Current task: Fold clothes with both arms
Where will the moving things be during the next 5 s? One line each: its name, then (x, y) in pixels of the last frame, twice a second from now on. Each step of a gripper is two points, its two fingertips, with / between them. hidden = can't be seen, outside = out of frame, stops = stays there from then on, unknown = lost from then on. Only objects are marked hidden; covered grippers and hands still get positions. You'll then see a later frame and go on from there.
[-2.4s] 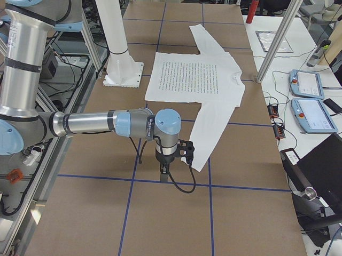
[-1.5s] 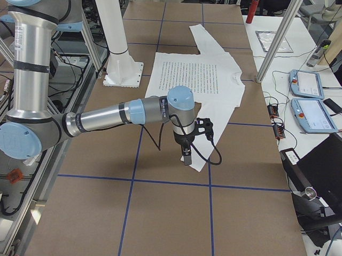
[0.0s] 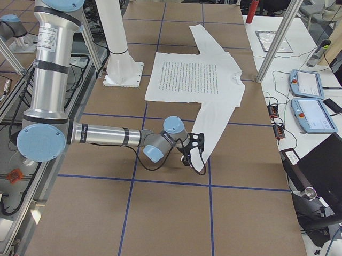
white long-sleeved shirt: (202, 85) (202, 85) (202, 85) (202, 85) (202, 85) (202, 83) (202, 80) (201, 77) (201, 75) stops
robot's right gripper: (192, 149)/(191, 163) (188, 151)/(187, 164) (185, 154)/(185, 165) (185, 157)/(185, 160) (189, 151)/(189, 152) (208, 124)/(208, 125) (220, 85)/(220, 85) (218, 57)/(218, 57) (214, 45)/(214, 45) (209, 41)/(209, 44) (210, 39)/(207, 47)

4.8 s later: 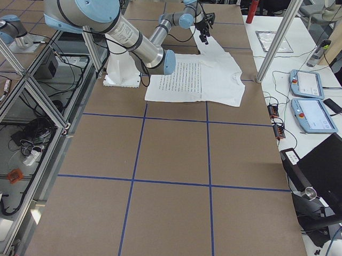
robot's left gripper: outside outside outside/(194, 1) (197, 9)/(193, 14) (194, 19)/(191, 24) (192, 26)/(190, 30) (191, 28)/(189, 31) (190, 29)/(190, 29) (193, 28)/(193, 28) (204, 30)/(204, 30) (217, 37)/(217, 37)
robot's right gripper: (209, 38)/(207, 44) (214, 47)/(210, 55) (221, 66)/(220, 75) (220, 93)/(224, 105) (215, 111)/(220, 125) stops

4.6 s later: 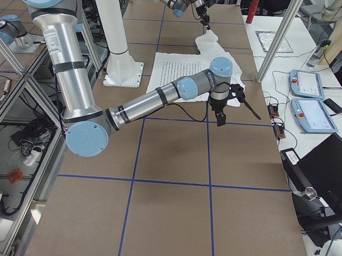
robot's left gripper: (208, 31)/(208, 31) (217, 40)/(217, 40) (212, 55)/(212, 55) (201, 68)/(201, 68) (196, 74)/(196, 74) (196, 72)/(193, 74) (198, 58)/(193, 62) (202, 39)/(195, 43) (202, 34)/(195, 38) stops
robot's right gripper: (214, 111)/(219, 125) (214, 111)/(219, 126) (214, 112)/(219, 126) (214, 112)/(219, 126) (214, 112)/(219, 126) (214, 110)/(218, 124) (214, 95)/(216, 107) (205, 84)/(204, 94) (203, 77)/(201, 84) (204, 76)/(202, 81) (202, 78)/(200, 82)

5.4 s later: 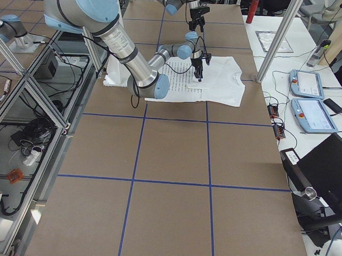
robot's left gripper: (201, 34)/(194, 37) (201, 33)/(194, 37) (201, 33)/(194, 37) (201, 33)/(194, 37) (201, 33)/(194, 36) (201, 33)/(194, 37) (200, 33)/(194, 37) (200, 33)/(193, 37) (200, 33)/(194, 37) (192, 32)/(187, 36) (174, 41)/(170, 45)
robot's right gripper: (201, 79)/(200, 82) (203, 79)/(202, 82) (203, 79)/(201, 83) (201, 80)/(201, 82) (202, 81)/(202, 81) (203, 82)/(203, 82) (200, 93)/(200, 93) (202, 94)/(202, 95) (197, 83)/(196, 90) (177, 77)/(173, 86) (161, 75)/(157, 84)

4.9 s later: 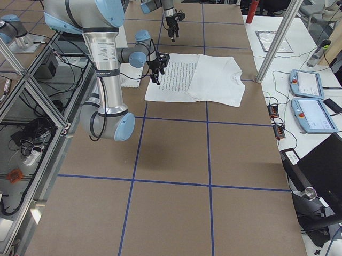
robot's left gripper: (177, 39)/(173, 43) (165, 47)/(162, 52) (160, 52)/(158, 55) (159, 53)/(158, 56) (159, 54)/(159, 54) (159, 52)/(159, 52) (158, 48)/(158, 48) (158, 47)/(158, 47) stops
robot's right gripper: (163, 75)/(159, 85) (159, 75)/(155, 85) (159, 76)/(155, 85) (159, 76)/(155, 86) (159, 76)/(155, 86) (159, 79)/(155, 88) (160, 86)/(156, 94) (154, 91)/(152, 97) (150, 95)/(148, 100) (148, 97)/(147, 101) (147, 99)/(147, 99)

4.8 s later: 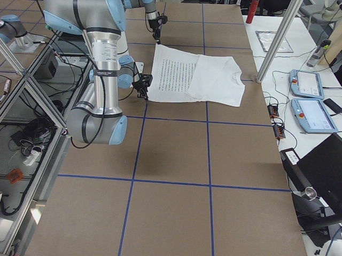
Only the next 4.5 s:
white long-sleeved shirt: (196, 78) (196, 77) (187, 75) (189, 76) (193, 77) (197, 78) stops
robot's left gripper: (159, 45)/(159, 45) (159, 45)/(159, 45) (154, 35)/(154, 35) (154, 28)/(154, 28) (185, 29)/(185, 29) (204, 35)/(204, 35) (213, 47)/(213, 47) (215, 50)/(215, 50) (204, 44)/(201, 49) (188, 50)/(185, 55)
robot's right gripper: (147, 99)/(147, 100) (148, 95)/(148, 95) (140, 77)/(140, 78) (148, 68)/(148, 69) (174, 68)/(174, 69) (197, 77)/(197, 78) (209, 88)/(208, 88) (214, 93)/(213, 95) (215, 91)/(214, 100) (213, 90)/(214, 100)

